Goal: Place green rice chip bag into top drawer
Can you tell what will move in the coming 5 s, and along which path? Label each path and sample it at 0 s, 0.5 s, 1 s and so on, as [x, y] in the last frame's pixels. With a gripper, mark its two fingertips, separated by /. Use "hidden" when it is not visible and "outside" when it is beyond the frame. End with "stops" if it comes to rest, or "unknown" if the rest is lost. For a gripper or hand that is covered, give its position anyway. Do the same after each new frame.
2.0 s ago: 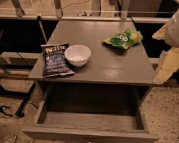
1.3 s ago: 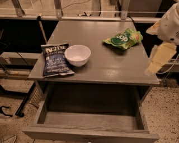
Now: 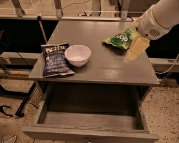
robot gripper with yellow fingers: [132, 24]/[126, 61] [131, 25]/[123, 59] [127, 28]/[117, 58] [125, 31]/[115, 58] [122, 33]/[113, 58] [122, 33]/[114, 58] [123, 32]/[115, 56] [123, 33]/[117, 54] [123, 36]/[119, 49] [123, 37]/[120, 44] [122, 38]/[121, 41]

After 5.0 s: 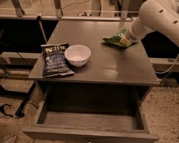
green rice chip bag: [122, 39] [119, 38] [117, 39] [123, 40] [125, 41] [128, 48] [133, 61] [131, 65] [132, 72] [133, 71] [134, 70]
robot gripper with yellow fingers: [122, 38]/[121, 41] [122, 35]/[120, 38] [124, 32]/[122, 36] [131, 33]/[129, 37] [134, 33]/[131, 37] [138, 36]/[136, 42] [142, 47]/[141, 53] [140, 50]/[138, 57] [142, 55]/[140, 63] [143, 54]/[140, 62] [145, 54]/[143, 61]

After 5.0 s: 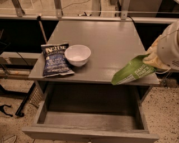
green rice chip bag: [134, 70] [138, 70] [144, 73] [152, 79] [158, 86] [165, 93] [161, 95] [147, 97] [132, 99] [119, 97] [107, 98]
robot gripper with yellow fingers: [145, 54]/[143, 61] [149, 55]/[147, 62] [156, 61]/[154, 67] [162, 66]/[159, 72] outside outside [177, 80]/[175, 87] [160, 82]/[157, 89] [143, 83]/[141, 90] [128, 83]/[126, 89] [115, 84]/[114, 89]

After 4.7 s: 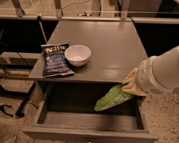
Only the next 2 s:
green rice chip bag: [114, 97] [104, 98] [101, 102] [102, 108] [103, 115]
robot gripper with yellow fingers: [123, 83]/[121, 89] [111, 84]/[110, 90] [107, 84]/[106, 91] [107, 84]/[105, 93] [106, 83]/[105, 95]

